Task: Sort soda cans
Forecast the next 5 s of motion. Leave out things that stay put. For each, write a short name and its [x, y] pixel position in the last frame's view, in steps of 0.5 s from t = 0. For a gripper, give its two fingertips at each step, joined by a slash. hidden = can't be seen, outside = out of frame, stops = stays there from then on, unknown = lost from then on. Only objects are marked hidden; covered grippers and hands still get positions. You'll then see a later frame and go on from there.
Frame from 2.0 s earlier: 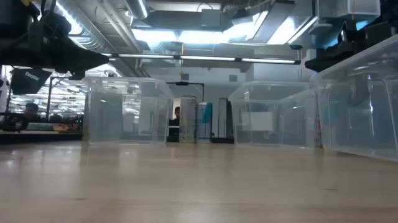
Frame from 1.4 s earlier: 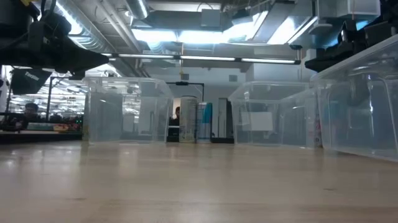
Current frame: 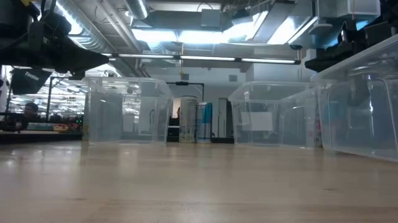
robot's left gripper: [108, 62]/[107, 61] [108, 62]/[107, 61] [108, 62]/[107, 61] [108, 62]/[107, 61] [109, 52]/[108, 51] [109, 35]/[109, 34] [104, 25]/[104, 25] [101, 20]/[101, 19] [99, 17]/[100, 17] [98, 14]/[99, 14] [97, 12]/[97, 12]
robot's right gripper: [305, 67]/[304, 66] [304, 67]/[304, 66] [304, 67]/[304, 66] [304, 67]/[304, 66] [305, 64]/[304, 63] [310, 39]/[310, 38] [306, 26]/[305, 25] [310, 35]/[310, 35] [321, 60]/[316, 57] [334, 76]/[320, 73] [340, 77]/[332, 75]

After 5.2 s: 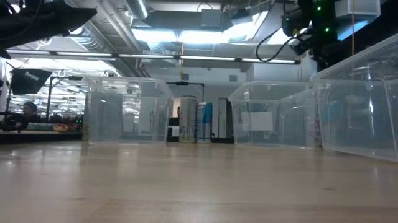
teal and silver can: [336, 123] [336, 123] [336, 123] [336, 123] [336, 123] [336, 123] [335, 122] [329, 105] [321, 84] [309, 69] [283, 61]
robot's right gripper: [334, 80]/[326, 78] [332, 90]/[327, 87] [342, 103]/[337, 101] [339, 104]/[335, 101] [337, 116]/[334, 111] [336, 124]/[331, 121] [338, 123]/[333, 121] [336, 103]/[331, 101] [325, 79]/[322, 77] [321, 71]/[318, 70] [282, 59]/[280, 58]

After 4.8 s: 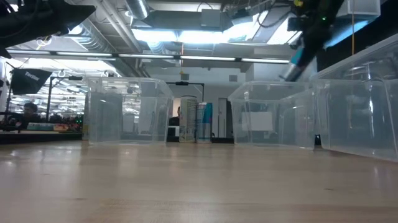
teal and silver can: [297, 64] [261, 56] [262, 75] [263, 94] [264, 113] [266, 119] [269, 122] stops
robot's right gripper: [298, 65]/[295, 66] [264, 56]/[261, 53] [267, 73]/[259, 71] [276, 97]/[266, 96] [272, 110]/[261, 110] [270, 119]/[260, 118] [277, 117]/[262, 116] [275, 94]/[260, 94] [234, 79]/[226, 75] [211, 86]/[208, 81] [203, 99]/[201, 95]

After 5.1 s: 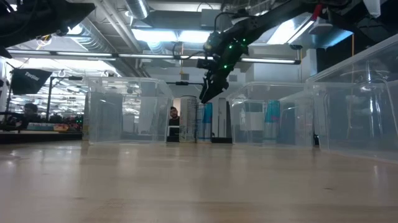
blue and silver can: [205, 123] [205, 123] [205, 122] [206, 122] [204, 107] [209, 80] [228, 57] [248, 54] [250, 78] [253, 109] [254, 121]
robot's right gripper: [203, 102]/[201, 98] [203, 114]/[201, 110] [202, 115]/[200, 110] [202, 112]/[199, 109] [201, 97]/[198, 94] [206, 69]/[203, 67] [226, 44]/[221, 43] [247, 41]/[239, 40] [247, 70]/[237, 69] [242, 96]/[233, 94] [241, 109]/[232, 106]

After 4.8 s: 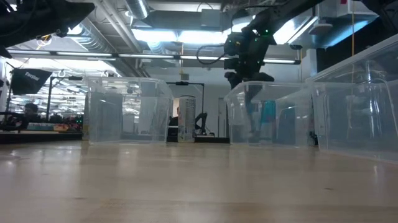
robot's left gripper: [95, 7]/[95, 6] [95, 7]/[95, 6] [95, 7]/[95, 6] [95, 7]/[95, 7] [96, 8]/[96, 8] [97, 17]/[100, 13] [108, 31]/[111, 24] [132, 44]/[133, 33] [143, 27]/[143, 14] [47, 46]/[45, 30] outside
robot's right gripper: [242, 105]/[233, 102] [242, 112]/[233, 109] [248, 111]/[236, 107] [250, 89]/[238, 85] [253, 63]/[243, 58] [227, 48]/[217, 36] [229, 59]/[220, 42] [231, 51]/[221, 33] [227, 51]/[218, 30] [221, 39]/[216, 17] [216, 31]/[210, 4]

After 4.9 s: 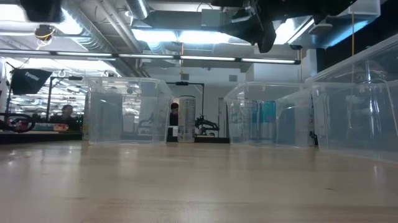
robot's left gripper: [50, 12]/outside outside outside outside outside outside outside outside outside outside outside

